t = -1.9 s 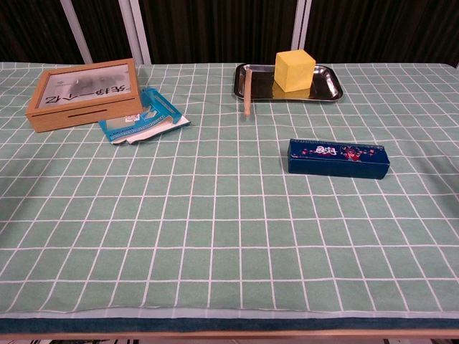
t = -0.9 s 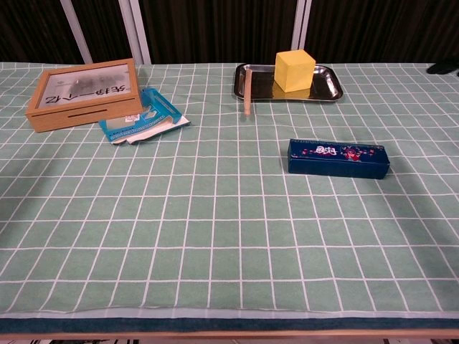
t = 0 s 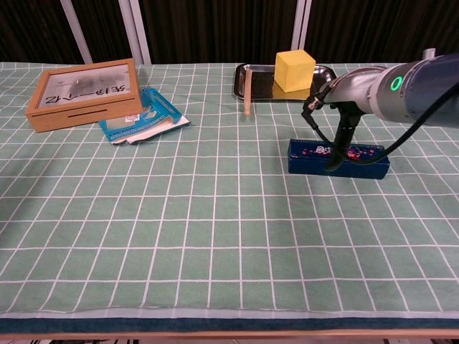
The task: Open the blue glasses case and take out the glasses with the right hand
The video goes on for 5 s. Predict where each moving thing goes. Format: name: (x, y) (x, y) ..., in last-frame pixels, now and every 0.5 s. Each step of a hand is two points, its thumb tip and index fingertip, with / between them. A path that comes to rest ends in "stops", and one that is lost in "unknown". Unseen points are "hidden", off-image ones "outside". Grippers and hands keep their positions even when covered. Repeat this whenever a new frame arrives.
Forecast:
right robot hand: (327, 169)/(304, 107) (313, 165)/(300, 117) (313, 167)/(301, 132) (312, 166)/(299, 139) (311, 167)/(300, 141) (314, 165)/(301, 142) (316, 162)/(301, 141) (319, 149)/(303, 130) (320, 121)/(306, 105) (330, 124)/(324, 112) (349, 163)/(326, 135)

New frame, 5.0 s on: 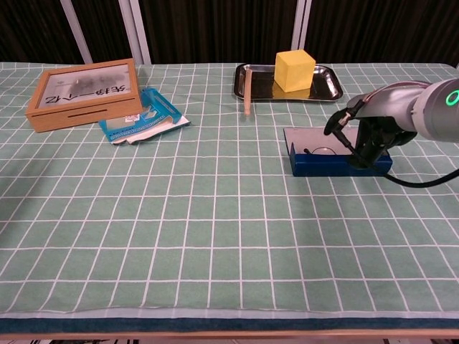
blue glasses case: (336, 152) (336, 152) (334, 154) (320, 165) (333, 182) (368, 199) (392, 207) (409, 208) (412, 199) (407, 193) (406, 191)
wire-rimmed glasses: (342, 157) (342, 157) (341, 159) (333, 170) (355, 180) (384, 189) (400, 190) (409, 187) (402, 179) (396, 174) (394, 173)
right robot hand: (350, 162)/(326, 134) (339, 174)/(318, 148) (333, 183)/(315, 158) (333, 200)/(314, 175) (377, 213)/(354, 196) (432, 222)/(406, 210) (454, 219)/(441, 212) (458, 211)/(456, 204) (458, 199)/(445, 185) (448, 187)/(429, 170) (455, 183)/(433, 162)

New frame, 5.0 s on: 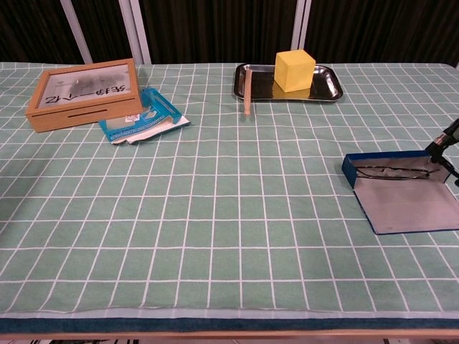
blue glasses case: (406, 191) (406, 191) (406, 191) (406, 191) (406, 191) (406, 192) (406, 192) (406, 192) (406, 194) (404, 193) (392, 183)
wire-rimmed glasses: (394, 173) (394, 173) (394, 173) (394, 173) (394, 173) (394, 173) (394, 173) (395, 174) (395, 175) (393, 173) (384, 162)
right robot hand: (456, 183)/(434, 161) (451, 144)/(430, 110) (420, 150)/(404, 132) (409, 158)/(397, 146) (408, 159)/(398, 152) (409, 161)/(399, 155) (408, 163)/(399, 156) (406, 162)/(398, 156) (406, 164)/(399, 158) (405, 162)/(399, 156) (396, 151)/(391, 145)

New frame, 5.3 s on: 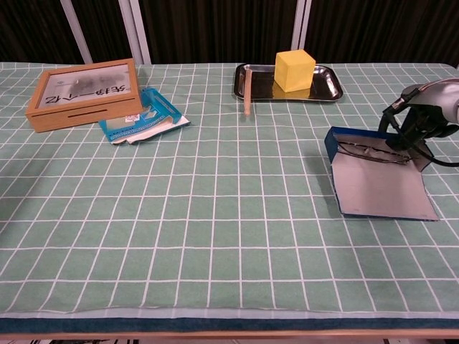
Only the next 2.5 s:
blue glasses case: (381, 173) (366, 154) (357, 138) (349, 128) (338, 119) (334, 123)
wire-rimmed glasses: (374, 153) (367, 154) (390, 199) stops
right robot hand: (387, 143)/(382, 135) (374, 123)/(368, 115) (368, 108)/(364, 98) (360, 101)/(355, 88) (351, 94)/(346, 70) (376, 105)/(373, 46)

